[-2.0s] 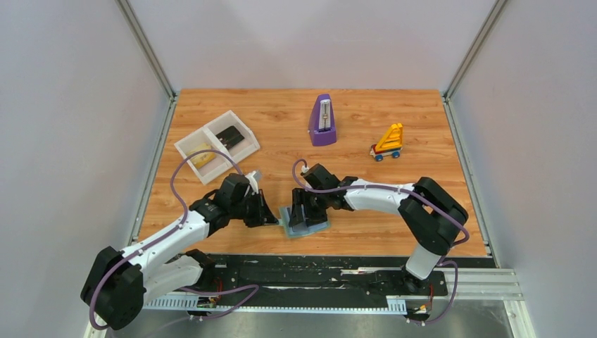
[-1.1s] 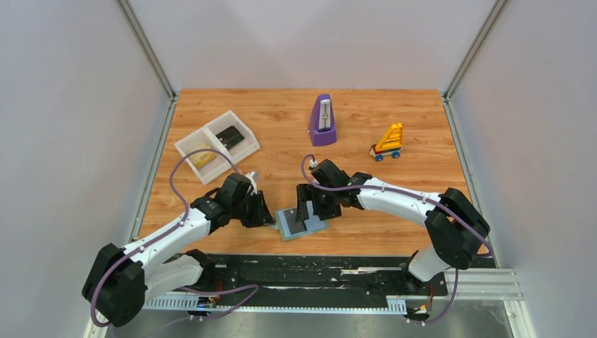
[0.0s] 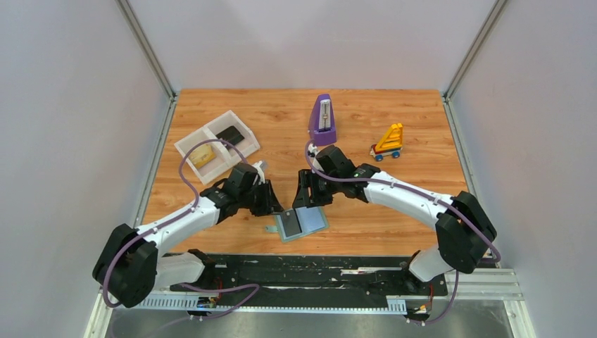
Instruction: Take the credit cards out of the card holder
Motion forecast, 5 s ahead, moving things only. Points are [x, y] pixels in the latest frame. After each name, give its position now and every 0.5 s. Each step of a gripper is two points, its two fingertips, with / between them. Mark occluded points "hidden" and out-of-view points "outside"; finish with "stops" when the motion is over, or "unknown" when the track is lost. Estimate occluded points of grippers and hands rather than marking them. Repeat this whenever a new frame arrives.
robot's right gripper: [294, 206]/[306, 205] [298, 214]/[304, 214] [298, 216]/[302, 216] [297, 218]/[300, 219] [298, 220]/[299, 220] [302, 220]/[303, 220] [301, 218]/[303, 219] [300, 221]/[304, 223] [302, 222]/[303, 223] [303, 222]/[303, 222] [307, 221]/[308, 221]

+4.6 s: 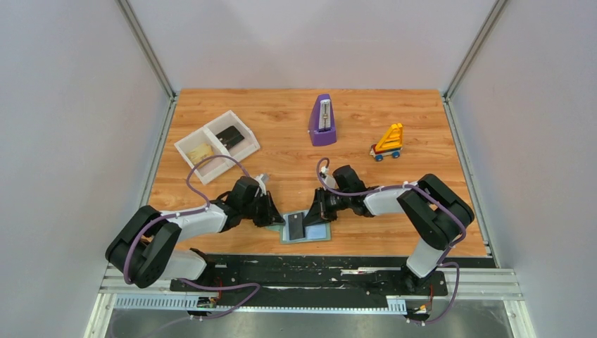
black credit card: [297, 226] [305, 222] [311, 220] [313, 221] stops
robot's left gripper: [284, 222]/[284, 222] [284, 222]/[284, 222] [280, 220]/[286, 218] [288, 210]/[293, 209] [302, 219]/[304, 219] stops
robot's right gripper: [303, 222]/[304, 222] [309, 220]/[309, 220] [318, 211]/[318, 211] [320, 211]/[326, 213] [320, 214]/[326, 216] [319, 218]/[324, 220] [318, 219]/[321, 220] [318, 220]/[319, 221] [319, 221]/[321, 222] [319, 217]/[323, 219] [317, 214]/[322, 216]

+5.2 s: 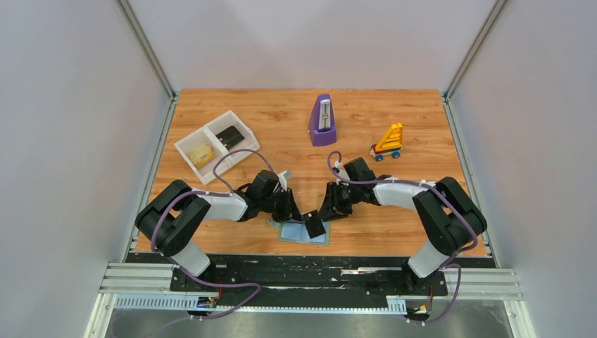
black credit card: [313, 224] [314, 224] [317, 223] [316, 230] [316, 232] [316, 232] [314, 225] [255, 145] [224, 132] stops
robot's left gripper: [303, 221]/[304, 221] [303, 221]/[304, 221] [299, 214]/[304, 213] [306, 211]/[311, 212] [308, 216]/[312, 218] [312, 220]/[313, 221] [311, 215]/[311, 215] [250, 137]/[250, 137] [215, 123]/[215, 123] stops
robot's right gripper: [317, 217]/[322, 219] [315, 220]/[316, 220] [318, 218]/[319, 218] [318, 226]/[318, 226] [318, 227]/[318, 227] [317, 227]/[317, 227] [318, 216]/[324, 213] [321, 214]/[329, 208] [317, 210]/[327, 207] [312, 205]/[324, 204] [310, 203]/[323, 202]

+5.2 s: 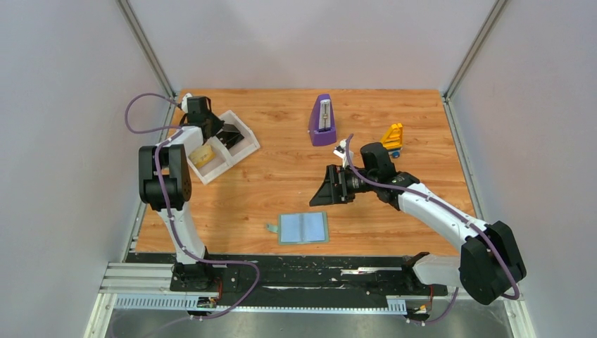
robot's left gripper: [219, 126]/[220, 124] [214, 123]/[218, 119] [217, 121]/[223, 117] [236, 138]/[236, 138] [241, 140]/[241, 140] [240, 140]/[240, 140] [245, 137]/[245, 137] [243, 141]/[243, 141] [238, 138]/[238, 138] [233, 140]/[233, 140] [240, 137]/[240, 137]

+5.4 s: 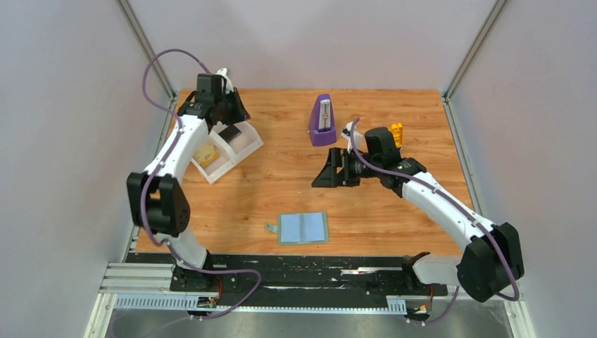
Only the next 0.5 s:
robot's left gripper: [247, 118]/[249, 117] [250, 146]/[261, 144]
robot's right gripper: [313, 184]/[329, 183] [333, 161]/[354, 162]

